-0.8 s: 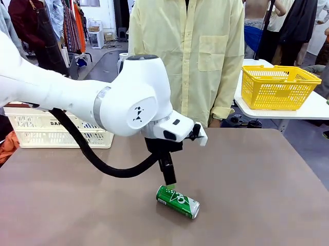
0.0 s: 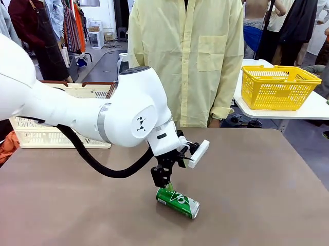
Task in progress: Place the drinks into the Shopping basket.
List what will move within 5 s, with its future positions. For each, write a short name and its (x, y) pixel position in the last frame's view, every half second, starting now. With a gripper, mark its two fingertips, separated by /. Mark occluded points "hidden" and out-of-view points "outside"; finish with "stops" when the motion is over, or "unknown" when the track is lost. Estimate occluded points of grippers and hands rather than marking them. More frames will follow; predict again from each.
green soda can: (178, 202) (178, 202) (179, 200) (179, 201) (176, 199) (152, 176) (82, 129) (61, 121) (41, 114) (26, 104) (35, 87)
robot gripper: (171, 190)/(187, 167) (170, 216)/(185, 196) (173, 217)/(186, 196) (175, 216)/(185, 198) (175, 210)/(181, 197) (155, 186)/(157, 172) (91, 134)/(83, 122) (73, 125)/(61, 115) (54, 115)/(40, 107) (41, 104)/(24, 98) (47, 86)/(30, 84)

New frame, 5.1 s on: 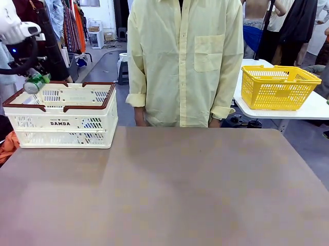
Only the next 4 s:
green soda can: (36, 83) (47, 100) (53, 114) (56, 132) stops
robot gripper: (48, 82)/(32, 81) (56, 99)/(40, 100) (62, 109)/(45, 111) (63, 109)/(43, 111) (59, 97)/(38, 100) (42, 97)/(30, 108) (20, 99)/(21, 120) (14, 98)/(19, 123) (15, 98)/(19, 122)

